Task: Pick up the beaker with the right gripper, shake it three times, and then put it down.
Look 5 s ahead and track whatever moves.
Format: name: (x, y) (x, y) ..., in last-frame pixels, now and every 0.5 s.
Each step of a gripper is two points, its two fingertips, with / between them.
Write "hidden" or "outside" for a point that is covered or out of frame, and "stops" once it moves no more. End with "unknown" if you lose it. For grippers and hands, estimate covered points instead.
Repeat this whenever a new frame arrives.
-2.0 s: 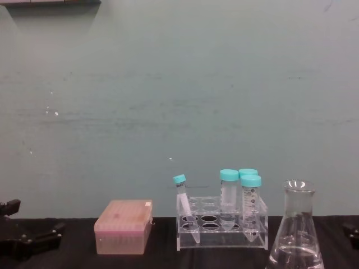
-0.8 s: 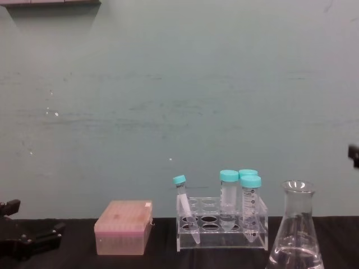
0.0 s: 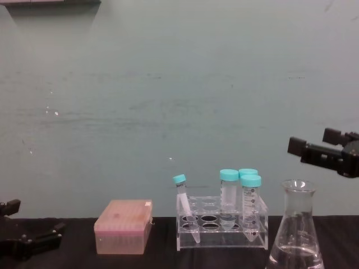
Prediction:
glass conical flask with clear liquid: (297, 237) (297, 237) (297, 237) (297, 237) (297, 237) (297, 237) (297, 236) (298, 234) (298, 226) (298, 217) (296, 208)
right gripper: (291, 145)/(326, 135) (291, 170)/(327, 161) (287, 193)/(325, 183) (278, 206)/(315, 198) (273, 210)/(309, 201) (271, 209)/(306, 202) (271, 210)/(303, 203) (276, 205)/(297, 200) (277, 192)/(298, 188) (278, 179)/(298, 176) (279, 165)/(299, 164)

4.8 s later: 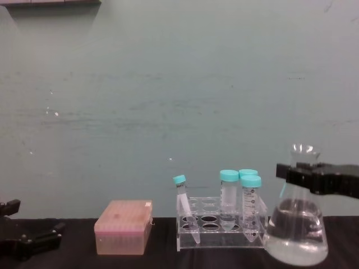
glass conical flask with clear liquid: (298, 212) (292, 203) (297, 202) (303, 199) (315, 192) (326, 185) (323, 200) (318, 212) stops
right gripper: (279, 171)/(298, 169) (280, 156)/(300, 157) (288, 154)/(305, 154) (296, 151)/(311, 150) (300, 152)/(317, 147) (305, 152)/(324, 143) (302, 163)/(321, 158) (298, 171)/(318, 169) stops

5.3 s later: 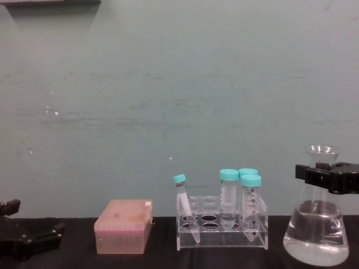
glass conical flask with clear liquid: (318, 212) (318, 212) (318, 212) (318, 212) (318, 212) (321, 209) (327, 202) (333, 195) (349, 177) (325, 194) (314, 213)
right gripper: (298, 171)/(318, 169) (298, 171)/(318, 169) (298, 171)/(318, 169) (298, 171)/(318, 169) (299, 171)/(319, 168) (300, 170)/(320, 166) (302, 168)/(322, 160) (304, 166)/(323, 154) (312, 171)/(322, 144) (297, 162)/(317, 150) (289, 173)/(310, 165)

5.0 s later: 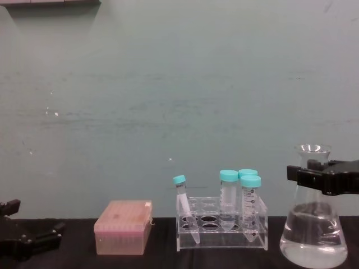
glass conical flask with clear liquid: (314, 213) (314, 213) (314, 213) (310, 210) (280, 189) (310, 200) (349, 195) (344, 198) (327, 204) (322, 208) (322, 208)
right gripper: (289, 173)/(310, 165) (289, 173)/(310, 166) (289, 173)/(310, 165) (290, 168)/(310, 165) (298, 138)/(307, 163) (303, 150)/(319, 155) (318, 176)/(330, 156) (314, 174)/(329, 157) (304, 164)/(324, 159) (300, 165)/(320, 162) (300, 165)/(320, 162)

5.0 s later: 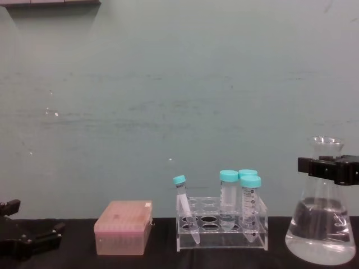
glass conical flask with clear liquid: (322, 208) (323, 208) (321, 210) (304, 219) (300, 224) (300, 227) (300, 230) (299, 231) (298, 234) (295, 234) (295, 235)
right gripper: (300, 165)/(320, 162) (301, 165)/(321, 163) (299, 169)/(320, 166) (283, 178)/(304, 176) (279, 185)/(300, 183) (280, 190)/(300, 187) (280, 194)/(300, 191) (279, 196)/(299, 194) (278, 200)/(298, 198) (275, 201)/(295, 199) (275, 202)/(295, 200)

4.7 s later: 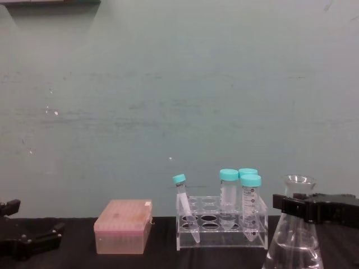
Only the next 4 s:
right gripper: (275, 202)/(295, 199) (274, 202)/(294, 200) (274, 203)/(294, 200) (271, 203)/(297, 199) (266, 204)/(302, 198) (269, 163)/(306, 158) outside outside outside

